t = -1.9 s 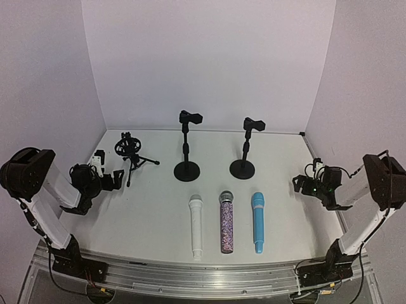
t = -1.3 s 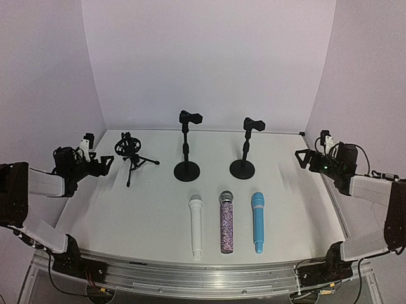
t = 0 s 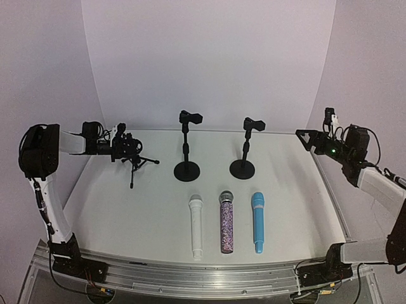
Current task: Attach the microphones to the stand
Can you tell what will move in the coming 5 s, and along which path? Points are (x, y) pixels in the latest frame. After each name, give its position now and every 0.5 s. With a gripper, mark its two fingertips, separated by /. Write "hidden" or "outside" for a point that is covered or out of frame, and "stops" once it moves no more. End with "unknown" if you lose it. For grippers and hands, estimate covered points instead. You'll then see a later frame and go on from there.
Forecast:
black tripod stand with shock mount: (135, 156) (146, 165) (153, 174) (152, 175) (153, 175) (154, 175) (159, 178) stops
robot's left gripper: (135, 146)/(135, 149) (143, 157)/(144, 160) (147, 171)/(150, 173) (152, 180)/(153, 184) (152, 177)/(156, 189) (143, 163)/(155, 177) (137, 159)/(157, 166) (142, 156)/(161, 173) (145, 155)/(150, 178) (151, 161)/(153, 179) (154, 161)/(157, 174)
robot's right gripper: (297, 132)/(309, 133) (284, 126)/(296, 125) (252, 135)/(264, 129) (229, 147)/(241, 139) (217, 155)/(229, 145) (194, 167)/(208, 157) (171, 170)/(190, 163) (165, 179)/(183, 171) (166, 188)/(182, 180) (169, 192)/(185, 183) (169, 189)/(186, 180)

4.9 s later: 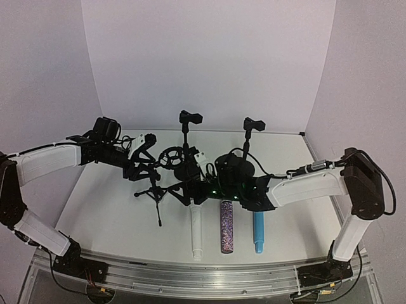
black tripod stand with shock mount: (160, 180) (160, 179) (161, 167) (160, 166) (158, 165) stops
robot's left gripper: (154, 161)/(156, 174) (155, 165)/(156, 173) (152, 142)/(154, 149) (149, 133)/(150, 141) (149, 136)/(150, 144) (150, 136)/(150, 144) (150, 136)/(150, 144) (151, 137)/(151, 145) (152, 134)/(152, 141) stops
robot's right gripper: (169, 190)/(186, 181) (170, 188)/(186, 179) (165, 193)/(180, 183) (163, 184)/(174, 174) (158, 189)/(163, 178) (154, 181)/(158, 174) (155, 180)/(157, 175) (155, 179)/(156, 177) (157, 172)/(158, 175) (156, 170)/(155, 174) (171, 152)/(172, 170)

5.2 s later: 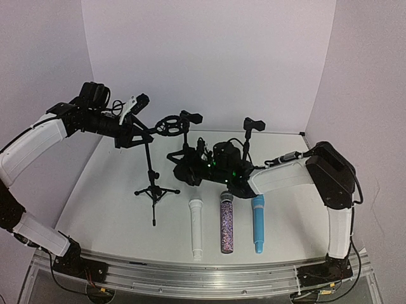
robot's right gripper: (169, 157)/(175, 170) (159, 187)/(167, 174) (157, 183)/(162, 172) (156, 180)/(159, 174) (156, 179)/(158, 177) (155, 172)/(156, 174) (155, 171)/(155, 174) (173, 166)/(173, 181) (166, 170)/(176, 169) (156, 180)/(163, 167) (156, 181)/(159, 173)

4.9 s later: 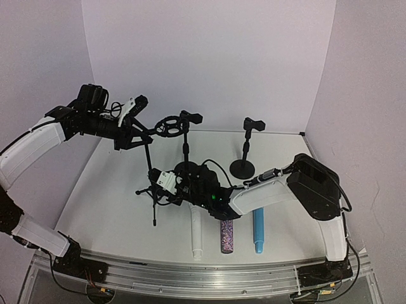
glittery purple microphone: (226, 222) (226, 222) (226, 222) (226, 222) (226, 222) (226, 222) (226, 222) (226, 222) (228, 221) (229, 214) (225, 121)
robot's right gripper: (157, 184)/(161, 174) (155, 178)/(157, 174) (155, 177)/(158, 173) (156, 177)/(159, 176) (156, 172)/(156, 175) (167, 157)/(170, 171) (192, 174)/(209, 181) (217, 210)/(236, 211) (222, 215)/(235, 214) (224, 211)/(233, 211) (215, 109)/(225, 109)

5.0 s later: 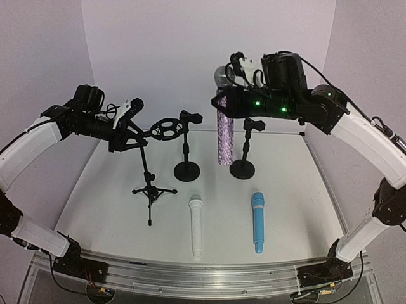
black tripod stand with shock mount: (155, 165) (155, 165) (155, 165) (155, 165) (155, 165) (155, 165) (156, 165) (156, 165) (156, 165) (151, 162) (130, 140)
glittery purple microphone: (225, 115) (180, 71) (169, 70) (169, 76) (169, 82) (168, 88) (164, 110) (169, 125) (169, 123) (162, 119) (139, 102)
robot's left gripper: (145, 136)/(147, 144) (145, 136)/(147, 144) (146, 136)/(147, 143) (146, 136)/(147, 143) (146, 136)/(147, 143) (146, 136)/(147, 143) (146, 137)/(148, 144) (147, 136)/(148, 143) (146, 136)/(148, 143) (140, 131)/(142, 138) (122, 115)/(124, 120)
robot's right gripper: (213, 102)/(224, 102) (161, 60)/(171, 56) (160, 63)/(170, 60) (162, 70)/(171, 68) (163, 71)/(173, 69) (158, 79)/(168, 76) (153, 105)/(163, 100) (156, 122)/(167, 115) (153, 128)/(175, 114) (167, 116)/(192, 101) (172, 123)/(195, 106)

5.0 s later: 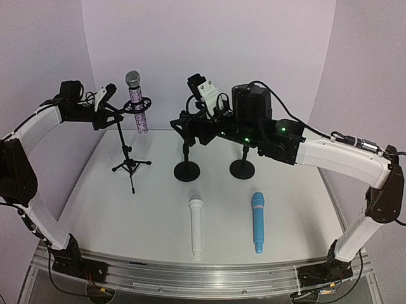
black round-base microphone stand: (187, 148) (187, 148) (187, 148) (187, 148) (187, 148) (187, 148) (188, 147) (179, 153) (167, 162) (156, 175) (153, 188)
robot's left gripper: (119, 113)/(122, 119) (116, 112)/(119, 119) (113, 116)/(120, 132) (115, 104)/(121, 122) (177, 147)/(183, 161) (180, 141)/(188, 148) (183, 136)/(190, 142) (186, 139)/(188, 140) (172, 148)/(174, 149) (152, 169)/(153, 171) (150, 180)/(151, 182)
robot's right gripper: (172, 124)/(196, 106) (173, 124)/(197, 106) (173, 123)/(198, 107) (213, 124)/(238, 121) (223, 137)/(248, 134) (233, 129)/(258, 126) (229, 129)/(253, 124) (228, 130)/(251, 125) (224, 127)/(246, 122) (212, 143)/(233, 142) (200, 171)/(222, 171)

